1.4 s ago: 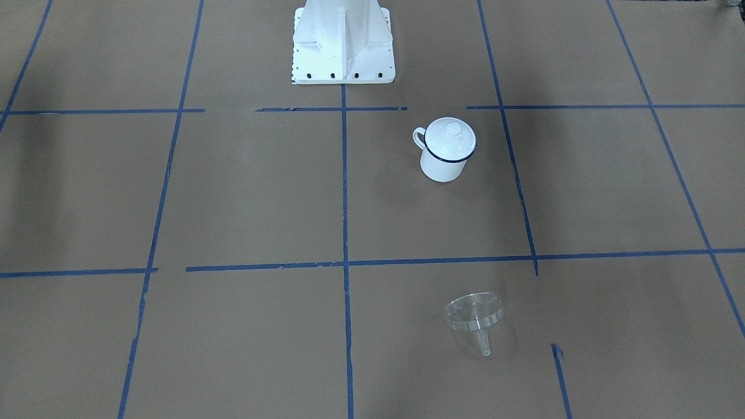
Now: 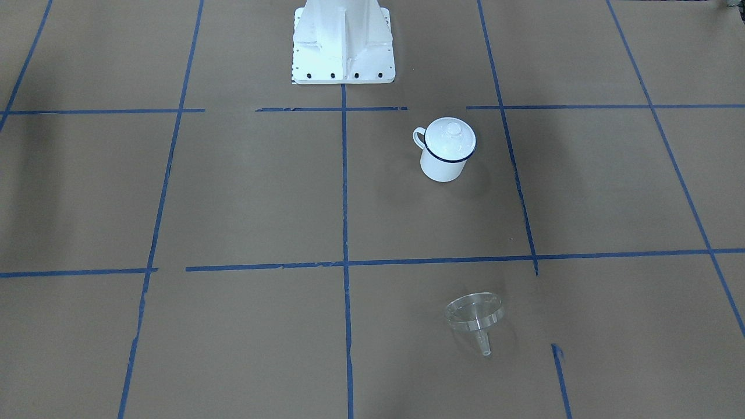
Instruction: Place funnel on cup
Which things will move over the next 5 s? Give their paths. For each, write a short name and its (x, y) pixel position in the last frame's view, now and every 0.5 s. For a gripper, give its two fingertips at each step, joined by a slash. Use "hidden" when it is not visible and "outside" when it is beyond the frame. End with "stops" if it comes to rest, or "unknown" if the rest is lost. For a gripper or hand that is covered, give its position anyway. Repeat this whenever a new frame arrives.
white round lid: (449, 137) (449, 137) (449, 137) (449, 137) (449, 137) (449, 137) (449, 137) (449, 137) (466, 128) (498, 110) (530, 93)
robot's left gripper: outside outside/(742, 173) (641, 160)/(599, 157) (536, 143)/(496, 145) (492, 135)/(452, 140) (479, 130)/(441, 135) (473, 129)/(438, 134) (469, 130)/(438, 134) (458, 133)/(444, 135) (470, 123)/(454, 124) (541, 83)/(524, 82)

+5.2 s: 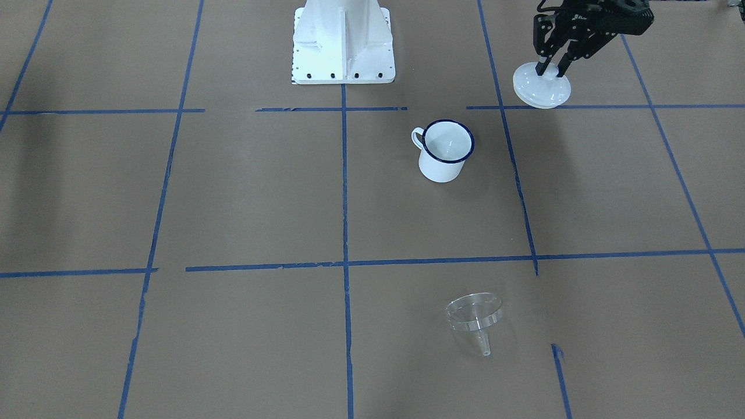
white round lid: (541, 86) (521, 111) (505, 131) (499, 138) (494, 141) (494, 141) (494, 141) (494, 141) hidden hidden hidden
robot's left gripper: (555, 78)/(538, 76) (533, 106)/(518, 105) (514, 129)/(501, 130) (509, 137)/(496, 138) (506, 135)/(492, 137) (526, 132)/(492, 135) (543, 163)/(514, 172) (510, 239)/(502, 266) (482, 293)/(489, 327) (474, 309)/(482, 339) (469, 325)/(470, 327)

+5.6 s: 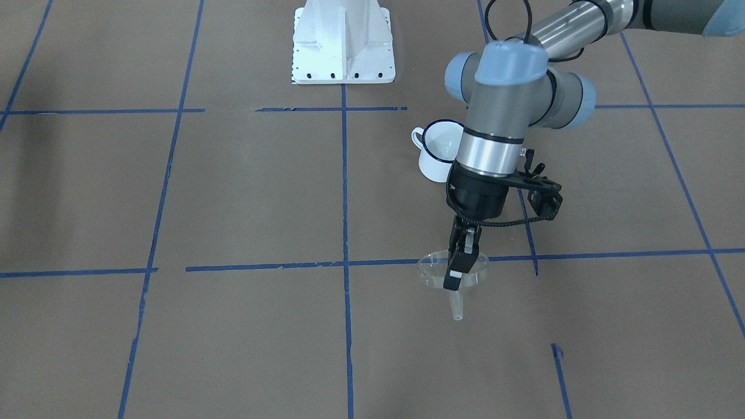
clear plastic funnel: (453, 277) (459, 205) (464, 134) (454, 135) (447, 136) stops
robot's left gripper: (451, 288)/(451, 289) (438, 186)/(437, 187) (437, 139)/(435, 140) (424, 126)/(422, 127) (422, 131)/(420, 131) (419, 139)/(418, 140) (426, 138)/(414, 143) (452, 129)/(413, 141) (555, 145)/(511, 145) (728, 145)/(676, 141) outside

